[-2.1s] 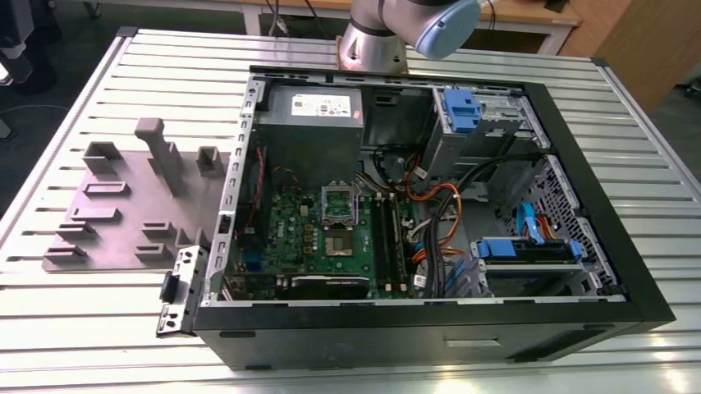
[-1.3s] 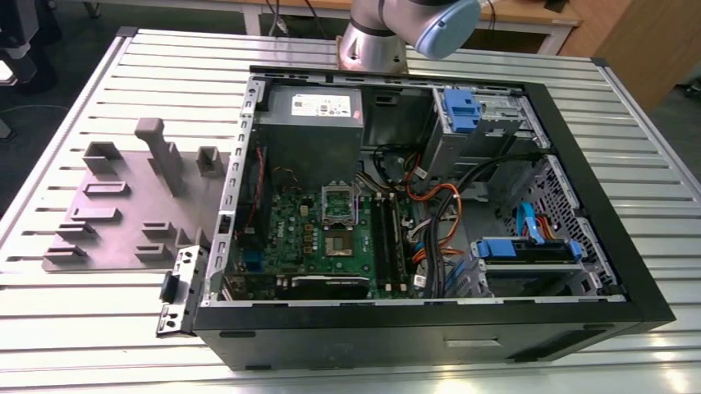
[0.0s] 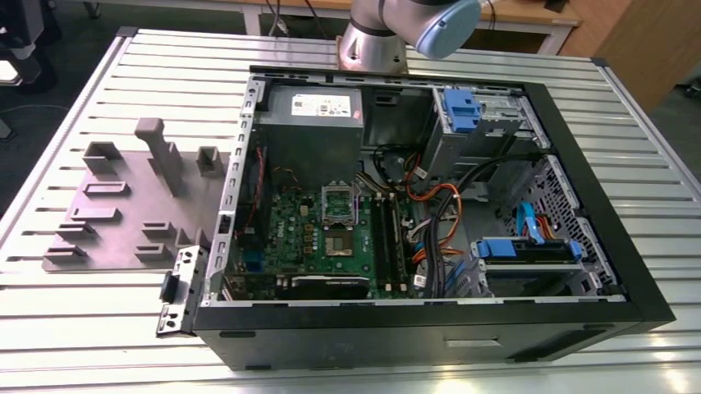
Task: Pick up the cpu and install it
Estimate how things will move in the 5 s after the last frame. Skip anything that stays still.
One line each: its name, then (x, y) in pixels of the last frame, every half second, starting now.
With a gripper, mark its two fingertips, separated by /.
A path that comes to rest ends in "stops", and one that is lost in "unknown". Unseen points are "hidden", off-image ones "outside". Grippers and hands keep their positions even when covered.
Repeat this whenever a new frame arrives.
square silver CPU: (3, 72) (5, 72) (6, 73) (7, 74) (8, 75) (10, 75) (11, 76) (13, 77) (16, 77) stops
gripper: (35, 86)/outside (37, 86)/outside (39, 86)/outside (41, 86)/(0, 84) (40, 89)/outside (39, 91)/outside (41, 91)/outside (45, 91)/(3, 89) (47, 92)/(6, 89) stops

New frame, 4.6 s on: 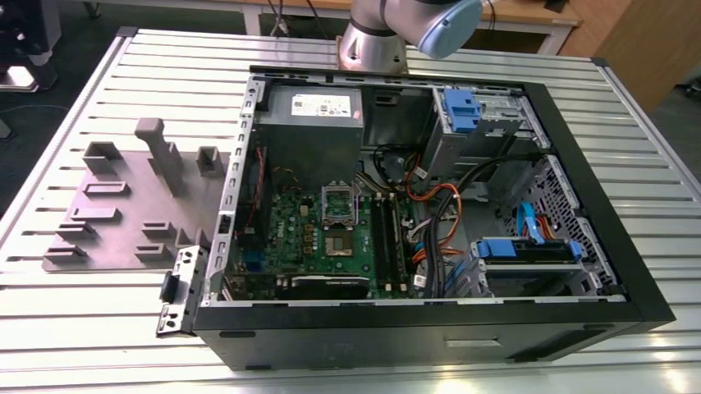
square silver CPU: (19, 77) (21, 77) (24, 77) (27, 78) (29, 78) (32, 78) (34, 78) (37, 78) (40, 78) stops
gripper: (50, 92)/(9, 90) (53, 92)/(12, 90) (55, 92)/(14, 90) (58, 92)/(16, 90) (60, 92)/(19, 90) (63, 92)/(22, 90) (66, 92)/(25, 90) (68, 92)/(27, 90) (70, 92)/(29, 90) stops

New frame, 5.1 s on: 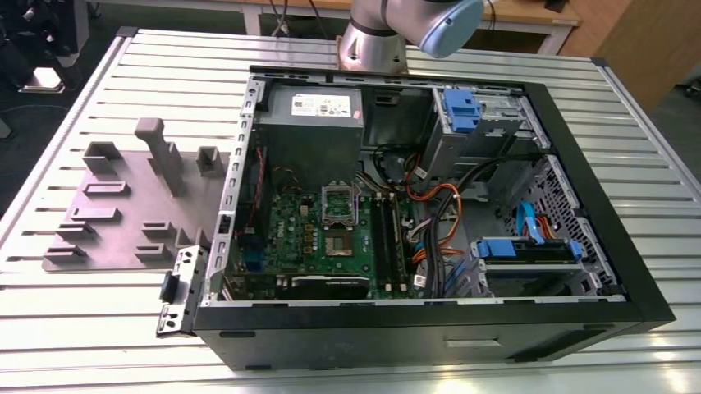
square silver CPU: (45, 79) (48, 79) (50, 79) (52, 79) (54, 79) (55, 79) (57, 79) (59, 79) (62, 79) stops
gripper: (75, 92)/(35, 90) (78, 92)/(37, 90) (80, 92)/(39, 90) (81, 92)/(41, 90) (83, 92)/(43, 90) (85, 92)/(44, 90) (87, 92)/(46, 90) (88, 92)/(48, 90) (90, 92)/(50, 90) stops

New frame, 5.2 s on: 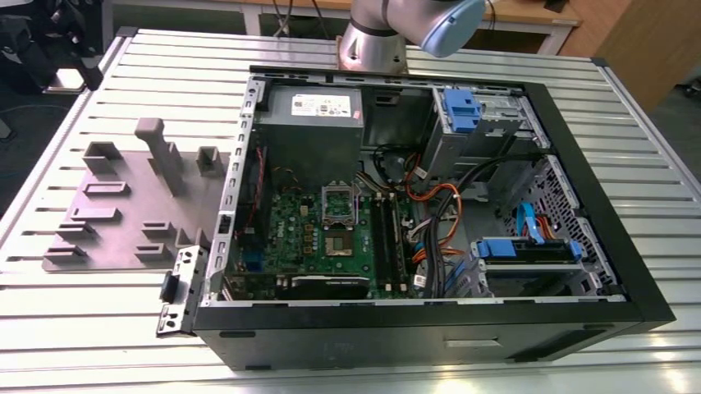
square silver CPU: (68, 80) (72, 80) (75, 81) (81, 82) (88, 83) stops
gripper: (97, 93)/(57, 91) (103, 93)/(63, 91) (106, 93)/(66, 91) (107, 96)/(67, 94) (117, 96)/(76, 94) stops

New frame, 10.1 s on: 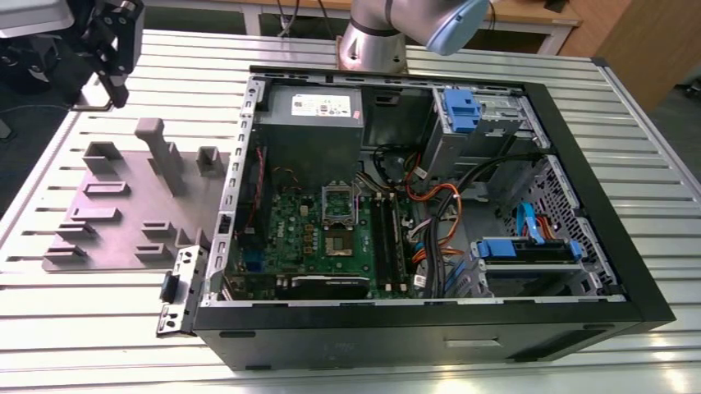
square silver CPU: (94, 95) (96, 96) (99, 97) (101, 98) (103, 99) (105, 101) (111, 101) stops
gripper: (122, 109)/(81, 107) (123, 111)/(82, 109) (128, 111)/(87, 109) (130, 112)/(89, 110) (129, 114)/(88, 112) (132, 115)/(91, 113) (138, 115)/(97, 113) stops

